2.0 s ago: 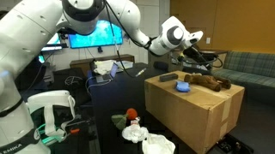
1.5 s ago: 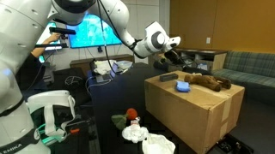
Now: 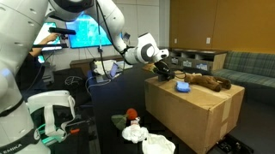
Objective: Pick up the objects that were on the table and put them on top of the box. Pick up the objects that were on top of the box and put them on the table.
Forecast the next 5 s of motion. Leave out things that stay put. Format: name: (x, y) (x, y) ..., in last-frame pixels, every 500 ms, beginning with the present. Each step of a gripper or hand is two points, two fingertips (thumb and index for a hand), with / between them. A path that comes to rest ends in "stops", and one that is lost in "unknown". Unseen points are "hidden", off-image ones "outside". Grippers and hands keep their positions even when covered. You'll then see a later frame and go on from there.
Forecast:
dark gray rectangular block: (166, 77) (161, 75) (150, 79) (139, 84) (128, 91) (118, 98) (113, 105) (113, 113) (113, 116) stops
human hand: (55, 33)/(58, 35) (41, 24)/(45, 25) (36, 33)/(40, 35) (35, 42)/(39, 44) (40, 47)/(44, 49) (45, 52)/(48, 54) (48, 54)/(52, 56) (49, 53)/(54, 55) (51, 54)/(56, 56) (53, 57)/(58, 59) (52, 57)/(57, 59)
gripper: (169, 80)/(164, 79) (162, 79)/(160, 78) (152, 76)/(149, 75) (136, 93)/(133, 91) (126, 103)/(123, 101) (116, 104)/(113, 102) (112, 104)/(109, 102) (117, 104)/(110, 100) (124, 105)/(116, 99) (130, 108)/(121, 103) (135, 112)/(126, 107)

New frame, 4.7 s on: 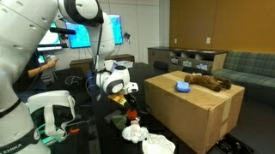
plush carrot with green leaves: (125, 118) (126, 120) (128, 122) (127, 121) (124, 110) (127, 91) (140, 74) (150, 72) (155, 78) (159, 77) (159, 76)
human hand: (54, 59)/(58, 60) (51, 56)/(56, 58) (48, 54)/(53, 56) (44, 49)/(49, 51) (42, 38)/(47, 39) (49, 29)/(53, 31) (57, 29)/(61, 31) (64, 35)/(68, 37) (68, 37)/(72, 38) (64, 36)/(68, 37) (53, 28)/(57, 29)
gripper: (132, 110)/(123, 105) (137, 114)/(128, 109) (140, 120)/(133, 116) (138, 119)/(135, 118) (130, 109)/(129, 108) (135, 88)/(134, 87) (148, 70)/(146, 69) (159, 68)/(157, 67) (164, 76)/(162, 76) (170, 76)/(165, 74) (177, 74)/(169, 71)

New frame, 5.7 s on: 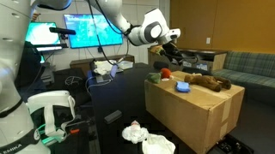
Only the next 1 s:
human hand: (36, 13)/(40, 15) (12, 9)/(18, 11) outside
gripper: (181, 65)/(172, 62) (173, 62)/(163, 59) (156, 66)/(147, 59)

